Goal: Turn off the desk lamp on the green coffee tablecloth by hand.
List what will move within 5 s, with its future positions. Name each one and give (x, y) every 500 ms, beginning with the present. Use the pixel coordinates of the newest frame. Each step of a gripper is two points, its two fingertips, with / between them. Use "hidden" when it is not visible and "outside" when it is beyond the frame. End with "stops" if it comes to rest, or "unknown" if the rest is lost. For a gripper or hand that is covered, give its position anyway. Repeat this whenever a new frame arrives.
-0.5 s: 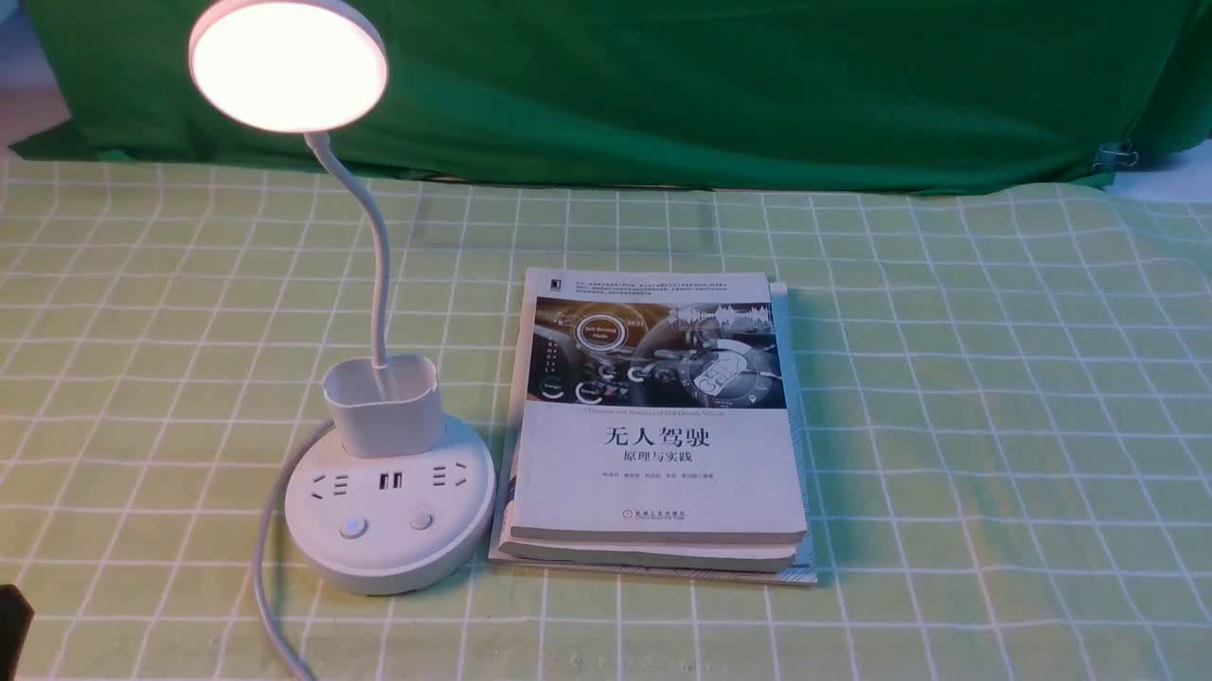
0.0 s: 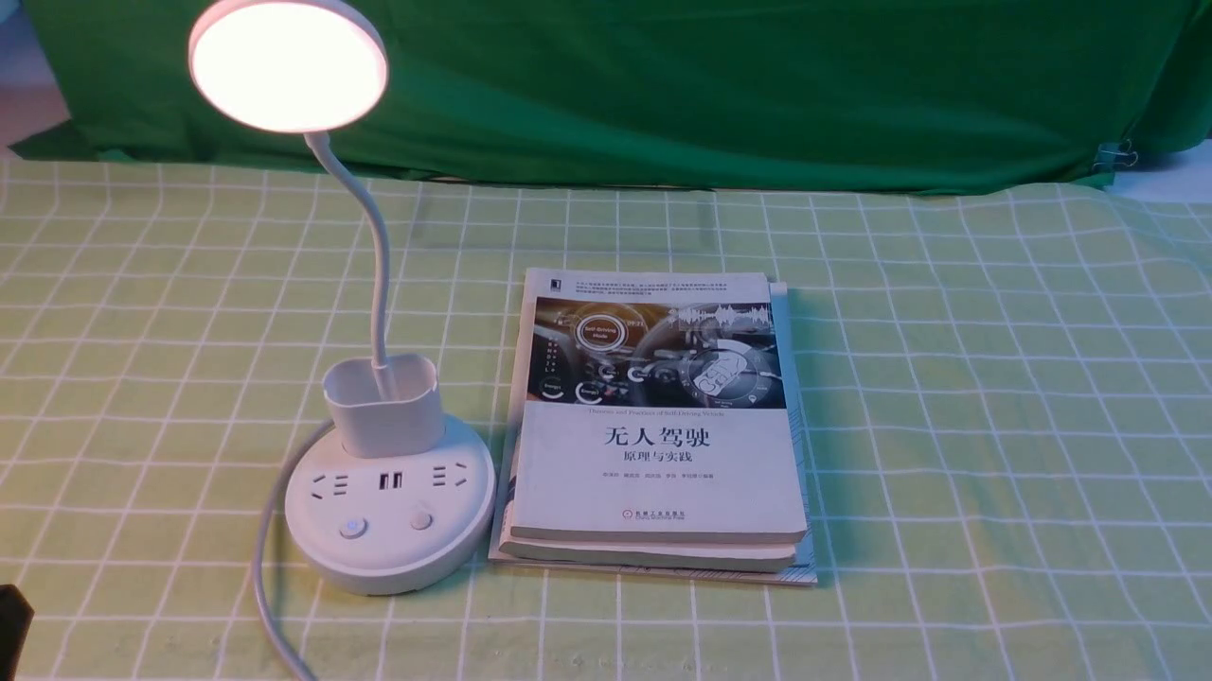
robot's left gripper: outside outside (56, 479)/(57, 479) (294, 545)/(294, 545) (415, 521)/(415, 521) (418, 516)/(418, 516) (425, 529)/(425, 529) (419, 503)/(419, 503) (422, 526)/(422, 526) (425, 513)/(425, 513) (424, 516)/(424, 516)

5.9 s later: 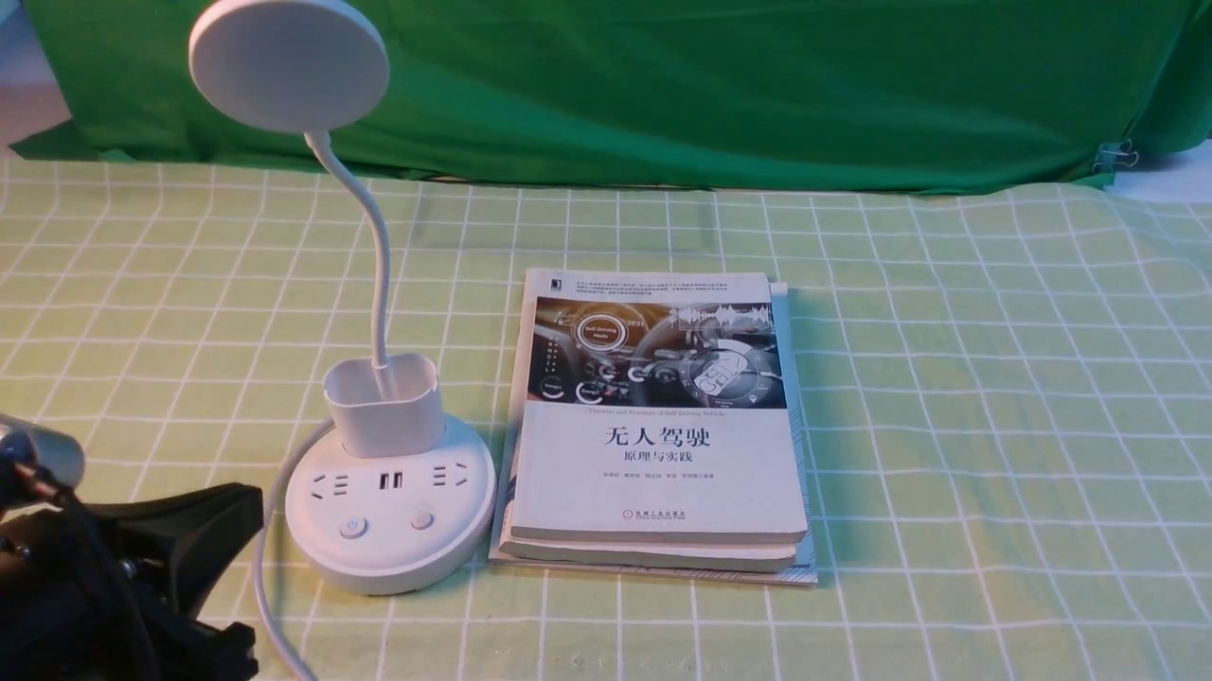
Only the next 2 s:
robot's left gripper: (245, 516)/(245, 516) (144, 471)/(144, 471) outside outside outside

